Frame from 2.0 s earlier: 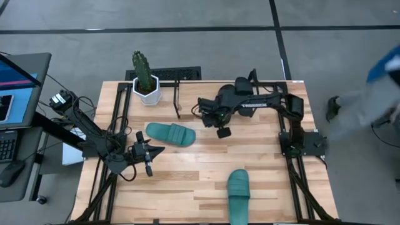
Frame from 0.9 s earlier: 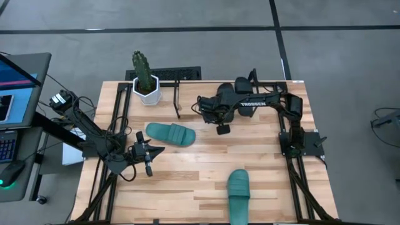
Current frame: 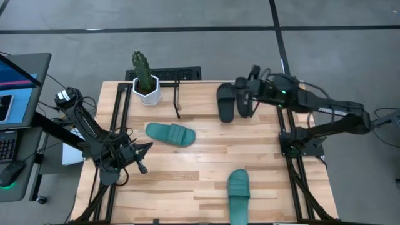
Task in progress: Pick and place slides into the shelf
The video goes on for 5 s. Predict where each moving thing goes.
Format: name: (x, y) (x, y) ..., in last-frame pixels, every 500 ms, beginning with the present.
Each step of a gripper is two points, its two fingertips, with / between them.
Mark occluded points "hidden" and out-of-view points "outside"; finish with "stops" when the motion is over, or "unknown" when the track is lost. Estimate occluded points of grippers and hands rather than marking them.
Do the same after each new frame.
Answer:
robot's left gripper: (154, 143)/(154, 143) (161, 151)/(161, 151) (165, 162)/(165, 162) (165, 162)/(165, 162) (165, 162)/(165, 162) (177, 140)/(177, 140) (198, 112)/(198, 112) (208, 93)/(208, 93) (209, 96)/(209, 96) (213, 94)/(213, 94) (215, 101)/(215, 101)
robot's right gripper: (226, 87)/(226, 87) (227, 110)/(227, 110) (228, 124)/(228, 124) (229, 120)/(229, 120) (229, 116)/(229, 116) (227, 105)/(227, 105) (237, 102)/(237, 102) (247, 103)/(247, 103) (262, 97)/(262, 97) stops

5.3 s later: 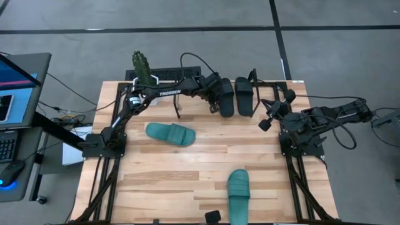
robot's left gripper: (218, 100)/(218, 100) (220, 101)/(220, 101) (210, 94)/(210, 94) (219, 95)/(219, 95) (216, 94)/(216, 94) (218, 90)/(218, 90) (209, 96)/(209, 96) (174, 123)/(174, 123) (167, 140)/(167, 140) (166, 144)/(166, 144) (165, 146)/(165, 146)
robot's right gripper: (260, 100)/(260, 100) (260, 100)/(260, 100) (259, 101)/(259, 101) (259, 101)/(259, 101) (259, 101)/(259, 101) (259, 101)/(259, 101) (242, 118)/(242, 118) (227, 134)/(227, 134) (218, 147)/(218, 147) (200, 151)/(200, 151) (195, 147)/(195, 146)

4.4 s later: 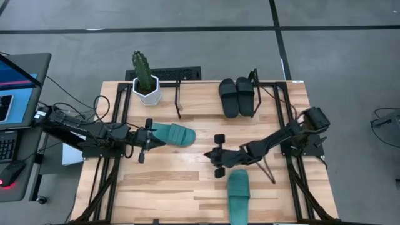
green slide sandal: (171, 134) (171, 134) (171, 134) (171, 134) (171, 134) (187, 136) (198, 143) (206, 149) stops
robot's left gripper: (166, 144)/(166, 144) (165, 145)/(165, 145) (165, 146)/(165, 146) (165, 144)/(165, 144) (165, 145)/(165, 145) (165, 145)/(165, 145) (165, 145)/(165, 145) (165, 145)/(165, 145) (165, 145)/(165, 145) (171, 147)/(171, 147) (178, 135)/(178, 135)
robot's right gripper: (204, 154)/(204, 154) (197, 145)/(197, 145) (195, 148)/(194, 143) (192, 148)/(190, 144) (188, 145)/(186, 141) (202, 147)/(202, 147) (217, 156)/(217, 156) (224, 161)/(223, 159) (229, 155)/(228, 151) (221, 146)/(222, 144) (225, 158)/(227, 155)

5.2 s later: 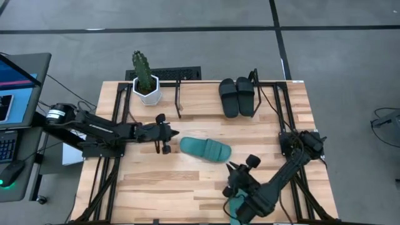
green slide sandal: (206, 149) (206, 149) (207, 148) (209, 149) (211, 149) (211, 149) (211, 149) (211, 150) (211, 152) stops
robot's left gripper: (180, 133)/(180, 133) (185, 131)/(185, 131) (185, 141)/(185, 141) (185, 160)/(185, 160) (197, 165)/(197, 165) (189, 143)/(189, 143) (188, 149)/(188, 149) (187, 151)/(187, 151) (193, 157)/(193, 157) (200, 171)/(200, 171) (195, 160)/(195, 160)
robot's right gripper: (227, 163)/(229, 161) (230, 170)/(231, 169) (230, 172)/(230, 172) (230, 171)/(230, 171) (230, 172)/(230, 172) (231, 175)/(231, 175) (230, 176)/(230, 176) (230, 176)/(230, 176) (230, 176)/(230, 176) (230, 177)/(230, 177) (224, 172)/(224, 172)

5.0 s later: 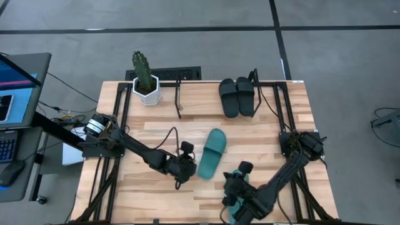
robot's left gripper: (195, 160)/(195, 160) (181, 158)/(181, 158) (153, 147)/(153, 147) (143, 148)/(143, 148) (142, 152)/(142, 152) stops
robot's right gripper: (224, 172)/(224, 172) (211, 166)/(212, 163) (205, 170)/(205, 166) (201, 178)/(204, 166) (203, 180)/(206, 169) (204, 181)/(207, 170) (205, 184)/(208, 173) (205, 182)/(207, 171) (203, 180)/(207, 169) (203, 178)/(207, 169) (205, 177)/(205, 177)

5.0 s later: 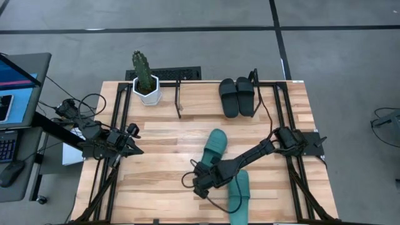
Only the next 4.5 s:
green slide sandal: (212, 154) (217, 156) (214, 156) (208, 146) (206, 124) (202, 100) (200, 91) (201, 88) (203, 86) (205, 83)
robot's right gripper: (205, 177)/(205, 177) (208, 177)/(208, 176) (207, 173)/(208, 173) (206, 161)/(206, 161) (203, 140)/(203, 140) (200, 114)/(200, 114) (199, 100)/(199, 100) (199, 95)/(199, 95) stops

